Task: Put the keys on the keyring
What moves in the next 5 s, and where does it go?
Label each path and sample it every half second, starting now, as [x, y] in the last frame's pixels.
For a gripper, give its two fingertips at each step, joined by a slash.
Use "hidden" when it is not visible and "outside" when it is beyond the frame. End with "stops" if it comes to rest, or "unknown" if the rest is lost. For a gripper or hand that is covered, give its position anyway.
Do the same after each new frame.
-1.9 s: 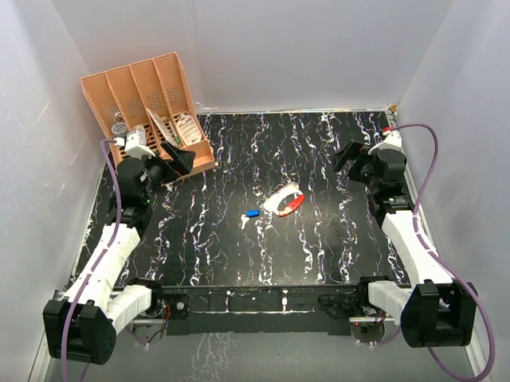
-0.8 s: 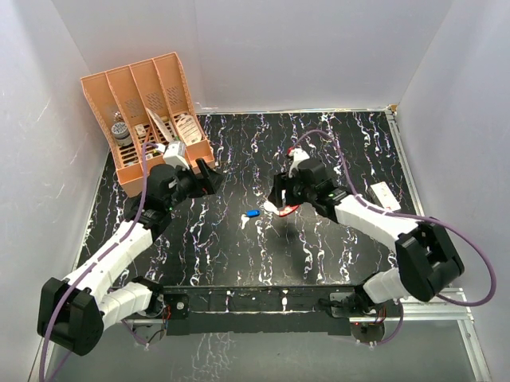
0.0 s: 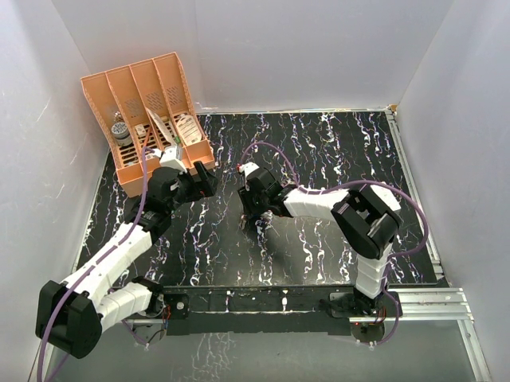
key with blue tag: [250, 217] [250, 217] [250, 219] [250, 217] [252, 203] [254, 188] [255, 180] [256, 178] [254, 176] [256, 178] [257, 180]
robot's left gripper: [195, 184]/[218, 179] [194, 184]/[217, 178] [193, 184]/[217, 178] [192, 184]/[216, 178] [198, 183]/[218, 175] [213, 171]/[224, 165] [234, 172]/[241, 170] [248, 181]/[260, 185] [242, 179]/[258, 185] [241, 173]/[253, 177] [249, 178]/[255, 177]
robot's right gripper: [246, 211]/[253, 207] [245, 211]/[251, 208] [244, 210]/[247, 208] [245, 210]/[246, 210] [247, 184]/[248, 183] [256, 176]/[257, 176] [257, 169]/[258, 169] [256, 168]/[257, 168] [256, 167]/[257, 167] [261, 170]/[262, 170] [262, 170]/[262, 170]

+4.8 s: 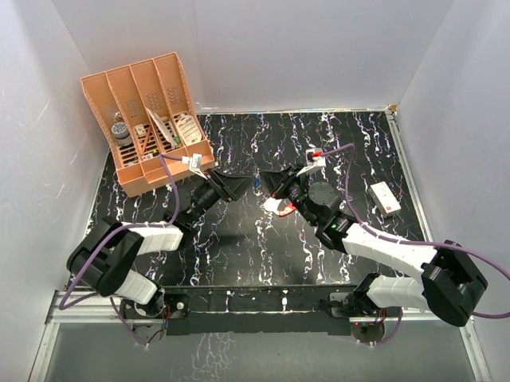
robot's left gripper: [248, 175]/[255, 176] [250, 179]/[255, 177] [251, 178]/[255, 175] [254, 172]/[256, 170] [255, 175]/[257, 173] [254, 173]/[260, 176] [248, 177]/[261, 182] [244, 179]/[262, 186] [240, 173]/[257, 179] [244, 172]/[257, 177] [245, 171]/[257, 175]

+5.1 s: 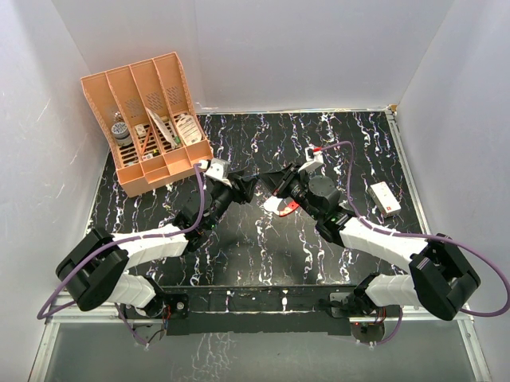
robot's left gripper: [245, 171]/[258, 175] [245, 171]/[260, 177] [252, 175]/[256, 177] [252, 177]/[255, 179] [250, 178]/[254, 180] [248, 178]/[254, 180] [245, 175]/[261, 183] [249, 176]/[263, 184] [254, 180]/[264, 186] [257, 181]/[261, 183] [257, 182]/[260, 184]

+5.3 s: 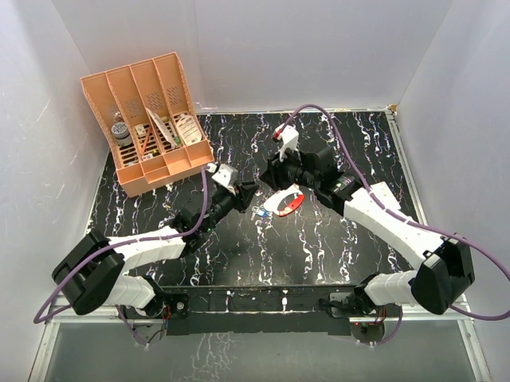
robot's left gripper: [254, 182]/[258, 184] [221, 184]/[246, 187] [211, 187]/[237, 187] [193, 183]/[219, 179] [192, 186]/[218, 181] stops
robot's right gripper: [261, 176]/[266, 172] [256, 200]/[264, 196] [247, 208]/[256, 202] [254, 212]/[261, 204] [254, 211]/[260, 204] [254, 210]/[259, 204] [255, 208]/[257, 205] [247, 203]/[251, 199] [238, 194]/[247, 187] [245, 202]/[254, 195] [248, 204]/[256, 197]

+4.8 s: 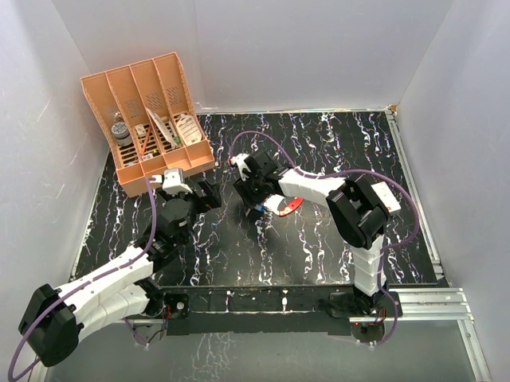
key with blue tag: [255, 208] [255, 208] [255, 208] [254, 210] [253, 207] [245, 189] [245, 179] [245, 179] [249, 184] hidden hidden
robot's left gripper: [191, 188]/[217, 182] [190, 187]/[217, 182] [191, 188]/[217, 182] [190, 188]/[217, 182] [193, 189]/[219, 184] [202, 183]/[224, 181] [209, 178]/[227, 178] [221, 178]/[237, 184] [224, 181]/[241, 190] [228, 181]/[246, 192] [230, 179]/[248, 191]
robot's right gripper: [246, 205]/[255, 197] [248, 204]/[254, 198] [247, 204]/[252, 199] [249, 203]/[250, 202] [250, 203]/[251, 202] [248, 182]/[248, 181] [245, 176]/[246, 175] [242, 172]/[242, 171] [250, 181]/[251, 180] stops

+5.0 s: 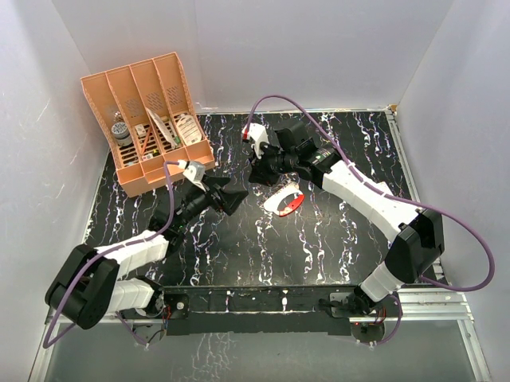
robot's left gripper: [230, 178]/[248, 191] [236, 179]/[255, 193] [238, 178]/[251, 185] [241, 180]/[248, 185] [240, 180]/[250, 185] [249, 183]/[250, 184] [247, 185]/[248, 186] [248, 188]/[249, 189] [250, 188]/[251, 189] [250, 185]/[251, 186] [254, 183]/[254, 184]
robot's right gripper: [249, 179]/[249, 178] [247, 181]/[248, 180] [246, 182]/[246, 181] [246, 182]/[246, 181] [246, 182]/[246, 181] [246, 179]/[247, 178] [248, 181]/[248, 180] [247, 181]/[248, 180] [240, 166]/[252, 155] [249, 176]/[259, 171] [248, 173]/[254, 169]

